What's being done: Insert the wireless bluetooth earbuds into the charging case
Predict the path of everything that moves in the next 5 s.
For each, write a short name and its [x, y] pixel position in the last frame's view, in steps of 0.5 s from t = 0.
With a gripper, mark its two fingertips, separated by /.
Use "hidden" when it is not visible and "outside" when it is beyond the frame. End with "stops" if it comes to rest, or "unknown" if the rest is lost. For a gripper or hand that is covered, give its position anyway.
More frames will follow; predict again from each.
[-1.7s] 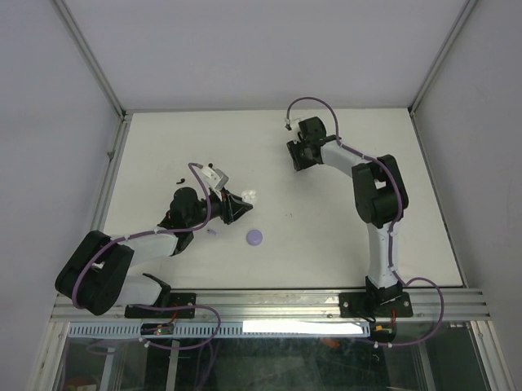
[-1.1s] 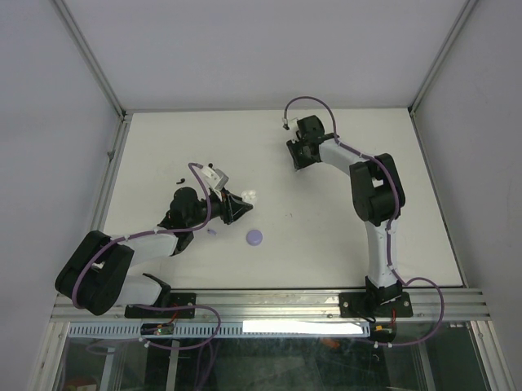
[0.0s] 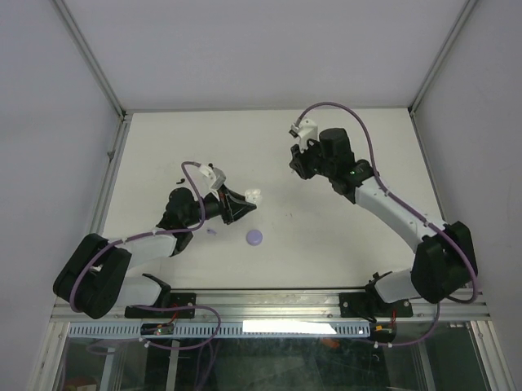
white earbud: [292, 169] [276, 186] [266, 195] [263, 195] [261, 194] [260, 194] [259, 194] [260, 195] [260, 194] stops
robot's left gripper: [253, 201]/[256, 204] [256, 203]/[257, 207] [263, 205]/[264, 210] [263, 205]/[264, 210] [263, 203]/[264, 208] [263, 203]/[264, 208] [263, 202]/[264, 207] [264, 198]/[264, 203] [263, 197]/[264, 202] [261, 193]/[262, 198] [260, 193]/[261, 198]
robot's right gripper: [291, 164]/[294, 161] [275, 177]/[278, 173] [264, 195]/[266, 189] [262, 195]/[264, 190] [261, 196]/[263, 190] [259, 196]/[261, 191] [258, 197]/[260, 192] [257, 202]/[259, 194] [259, 205]/[268, 185] [256, 198]/[272, 175] [260, 194]/[278, 174]

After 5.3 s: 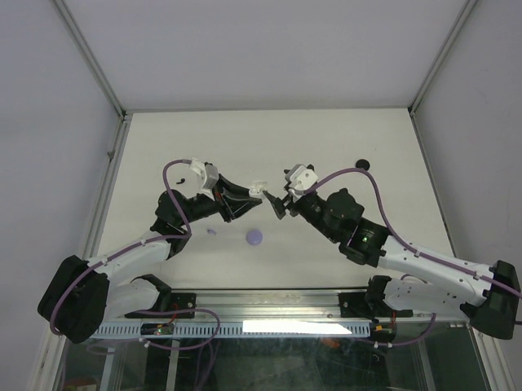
white charging case: [258, 190] [258, 192] [259, 197] [260, 198] [262, 199] [263, 199] [266, 199] [271, 189] [282, 183] [287, 179] [287, 178]
robot's left gripper: [260, 194]/[261, 199] [259, 196]/[261, 201] [261, 201]/[262, 207] [264, 203]/[265, 208] [265, 203]/[266, 208] [266, 203]/[267, 208] [267, 203]/[268, 208] [272, 194]/[274, 196] [282, 191]/[285, 191] [287, 185]/[293, 184] [263, 189]/[282, 187]
robot's right gripper: [264, 191]/[283, 171] [270, 190]/[289, 170] [265, 193]/[277, 174] [257, 203]/[264, 188] [263, 203]/[267, 187] [263, 206]/[267, 191] [264, 209]/[267, 193] [274, 190]/[290, 180] [302, 198]/[327, 194] [306, 197]/[332, 193] [307, 192]/[334, 191]

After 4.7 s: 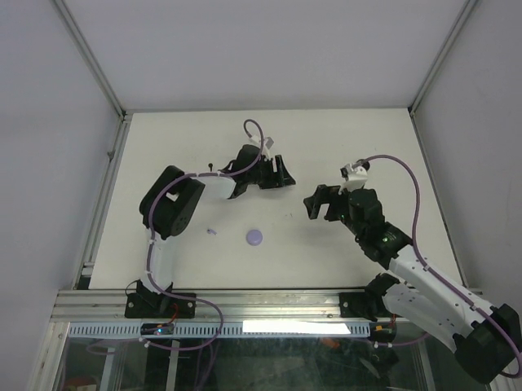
black charging case: [362, 165] [362, 165] [362, 165] [362, 165] [361, 167] [357, 171] [346, 174] [330, 177] [315, 179] [285, 186] [275, 190]
robot's left gripper: [281, 184]/[294, 182] [250, 180]/[273, 179] [211, 158]/[240, 161] [199, 168]/[229, 173] [202, 168]/[231, 175] [205, 168]/[232, 176] [206, 168]/[232, 176] [206, 168]/[232, 176] [212, 171]/[236, 176] [234, 172]/[250, 173] [259, 180]/[269, 180]
robot's right gripper: [305, 199]/[331, 196] [312, 186]/[340, 186] [335, 163]/[361, 168] [351, 146]/[373, 151] [346, 154]/[364, 158] [345, 166]/[362, 169] [344, 171]/[360, 172] [344, 174]/[357, 174] [312, 179]/[325, 176] [279, 187]/[290, 179] [268, 195]/[278, 184]

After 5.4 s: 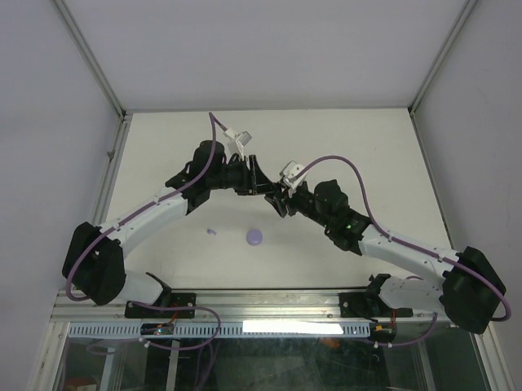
black charging case: [272, 191] [269, 188] [263, 182] [267, 192] [270, 199] [271, 200] [272, 200] [272, 199] [269, 200] [271, 209] [274, 212]
robot's left gripper: [270, 189]/[278, 189] [271, 189]/[274, 190] [261, 180]/[264, 183] [264, 188]/[265, 193] [270, 197]/[271, 203] [272, 198]/[272, 203] [270, 191]/[272, 202] [269, 188]/[271, 198] [263, 179]/[267, 191] [248, 164]/[260, 179] [212, 157]/[231, 159]
robot's right gripper: [266, 195]/[276, 184] [264, 198]/[277, 183] [268, 203]/[281, 183] [268, 210]/[273, 191] [269, 207]/[270, 197] [268, 206]/[269, 200] [269, 206]/[269, 200] [269, 205]/[270, 199] [270, 210]/[270, 204] [270, 215]/[270, 210] [274, 226]/[274, 221]

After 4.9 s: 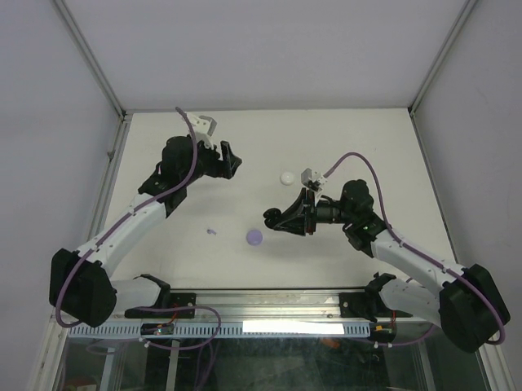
black charging case: [272, 218] [280, 198] [284, 188] [281, 193] [280, 194] [280, 195] [280, 195] [279, 195] [275, 196] [271, 189] [270, 183]
black earbud: hidden hidden [210, 167] [210, 167] [210, 167] [210, 167] [210, 168] [212, 169] [222, 172] [237, 171] [248, 171]
robot's left gripper: [219, 154]/[240, 159] [201, 155]/[217, 155] [205, 163]/[216, 162] [210, 162]/[215, 162] [208, 163]/[213, 163] [206, 164]/[213, 165] [207, 166]/[212, 166] [210, 166]/[214, 166] [222, 168]/[226, 168] [234, 162]/[238, 163] [250, 162]/[254, 163]
robot's right gripper: [274, 226]/[274, 221] [279, 200]/[281, 196] [281, 196]/[285, 192] [279, 201]/[281, 197] [278, 202]/[281, 198] [278, 203]/[280, 198] [278, 203]/[280, 198] [278, 203]/[280, 199] [273, 205]/[275, 201] [270, 199]/[273, 195] [265, 188]/[268, 183]

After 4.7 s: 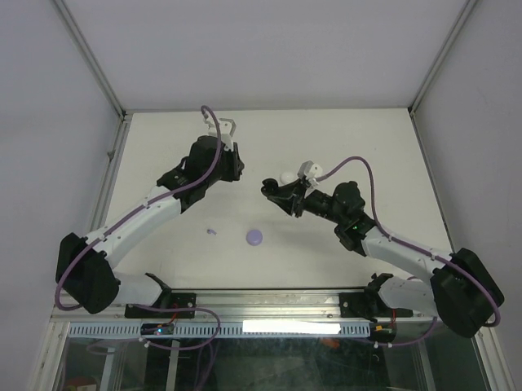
black charging case: [270, 187] [270, 181] [270, 175] [270, 173] [270, 173] [270, 174] [271, 175] [275, 175] [282, 180] [286, 184] [286, 184]
black earbud: [241, 171] [251, 170] [261, 170] [265, 170] [266, 171] [268, 174] [268, 176] hidden hidden [284, 187] [285, 187]
robot's left gripper: [239, 164]/[242, 165] [255, 164]/[259, 165] [257, 167]/[261, 168] [263, 164]/[267, 165] [263, 164]/[267, 166] [265, 169]/[269, 171] [262, 170]/[275, 174] [249, 167]/[268, 172] [209, 159]/[229, 158] [179, 174]/[193, 172] [175, 174]/[186, 174]
robot's right gripper: [268, 195]/[271, 190] [265, 186]/[268, 180] [267, 180]/[270, 175] [266, 180]/[269, 175] [266, 180]/[269, 175] [267, 182]/[270, 177] [267, 182]/[270, 177] [270, 182]/[273, 178] [277, 185]/[281, 180] [283, 191]/[286, 187] [283, 191]/[287, 187]

